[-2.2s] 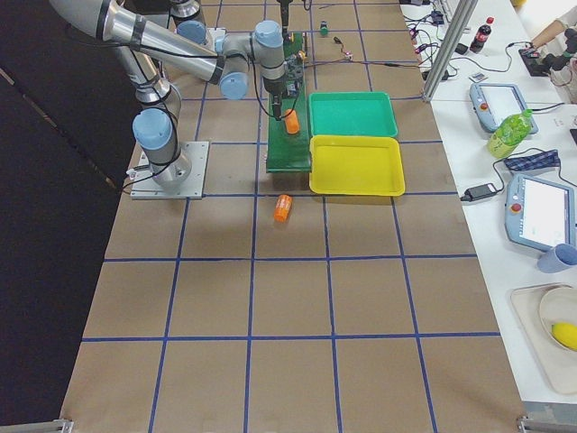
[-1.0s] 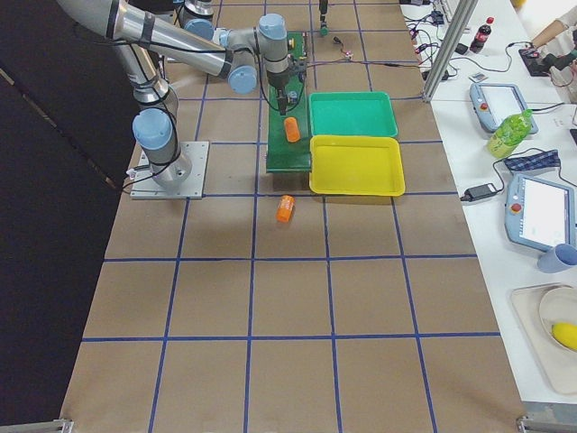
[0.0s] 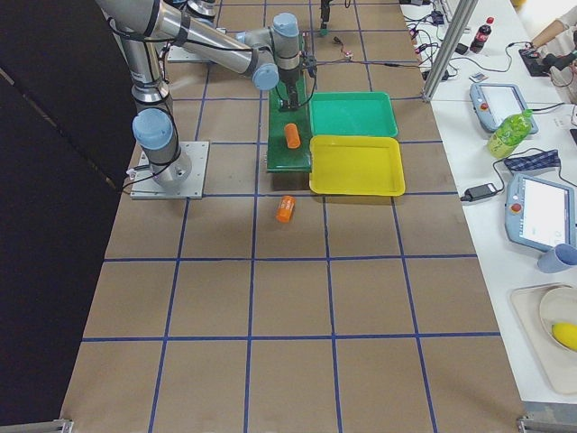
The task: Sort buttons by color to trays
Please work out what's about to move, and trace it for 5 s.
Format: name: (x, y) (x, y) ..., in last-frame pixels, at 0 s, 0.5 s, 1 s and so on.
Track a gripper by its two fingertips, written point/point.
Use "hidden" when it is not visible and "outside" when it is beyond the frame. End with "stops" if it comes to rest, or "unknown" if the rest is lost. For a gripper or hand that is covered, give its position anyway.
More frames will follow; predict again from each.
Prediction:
plain orange cylinder: (292, 135) (292, 139) (292, 143) (292, 146) (292, 149) (293, 153) (293, 156) (294, 163) (299, 185) (303, 202) (302, 203)
green push button: (289, 104) (301, 99) (312, 94) (323, 92) (332, 98) (340, 104) (344, 107) stops
yellow push button: hidden hidden hidden (295, 80) (295, 82) (296, 85) (296, 87) (296, 91) (296, 93) stops
robot's left gripper: (321, 21)/(323, 30) (321, 24)/(323, 33) (321, 25)/(322, 32) (315, 14)/(317, 21) (299, 16)/(300, 23) (288, 25)/(289, 33) (288, 28)/(288, 36) (288, 27)/(288, 37) (290, 23)/(291, 33) (299, 2)/(300, 13) outside
robot's right gripper: (289, 95)/(293, 110) (288, 103)/(291, 111) (295, 98)/(297, 105) (332, 87)/(335, 93) (346, 92)/(349, 100) (345, 84)/(350, 99) (333, 79)/(338, 96) (301, 95)/(304, 112) (292, 107)/(296, 123) (292, 106)/(295, 122) (287, 96)/(292, 112)

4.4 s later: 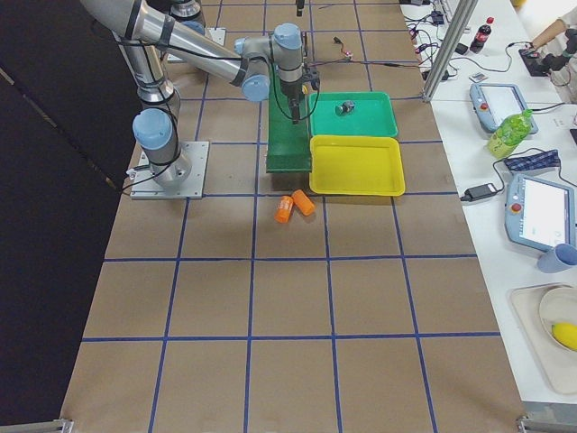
yellow push button: (297, 96) (297, 97) (297, 99) (298, 102) (302, 108) (321, 131) (341, 153) (343, 174) (341, 183) stops
robot's left gripper: (297, 9)/(298, 19) outside outside stops
robot's right gripper: (291, 106)/(295, 123) (289, 99)/(293, 115) (284, 94)/(291, 109) (287, 99)/(293, 112) (296, 102)/(299, 108) (320, 103)/(322, 108) (342, 144)/(343, 151) (343, 169)/(344, 176) (342, 164)/(346, 181) (333, 140)/(338, 160) (306, 109)/(309, 127)

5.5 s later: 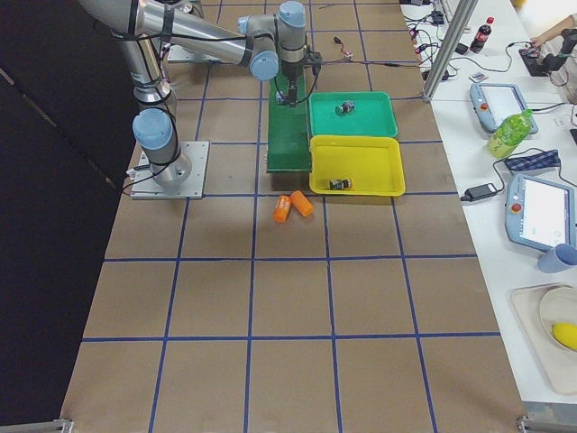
yellow push button: (286, 98) (286, 101) (287, 103) (298, 112) (320, 126) (342, 141) (345, 154) (341, 165) (338, 177) stops
robot's right gripper: (292, 90)/(292, 106) (288, 89)/(287, 104) (283, 98)/(284, 110) (287, 103)/(287, 109) (311, 105)/(312, 111) (339, 135)/(343, 142) (341, 164)/(345, 172) (334, 165)/(340, 176) (329, 150)/(337, 164) (311, 121)/(320, 137) (280, 116)/(291, 132)

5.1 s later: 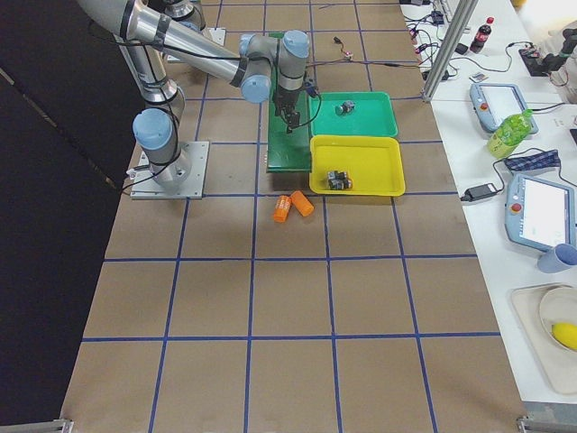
green push button: hidden hidden hidden (292, 98) (292, 100) (293, 102) (304, 100) (315, 101) (330, 115) (342, 126) (342, 126)
robot's right gripper: (278, 116)/(288, 132) (273, 113)/(289, 125) (279, 113)/(300, 120) (287, 105)/(308, 108) (285, 104)/(306, 107) (284, 104)/(302, 106) (291, 105)/(299, 106) (315, 105)/(322, 105) (332, 116)/(341, 117) (329, 102)/(352, 103) (318, 63)/(344, 66)

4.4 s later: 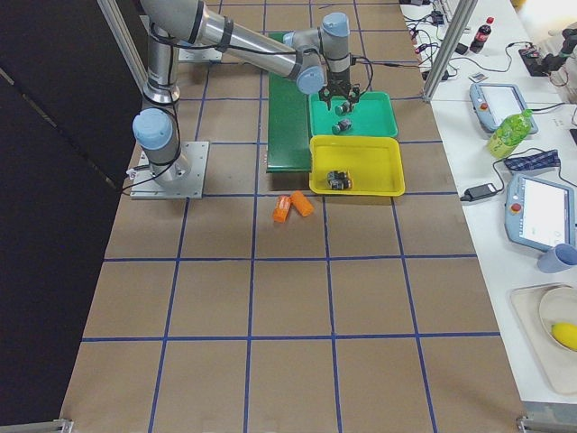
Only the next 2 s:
robot's right gripper: (330, 108)/(350, 109) (322, 71)/(347, 73) (312, 50)/(336, 57) (314, 44)/(331, 57) (318, 40)/(324, 57)

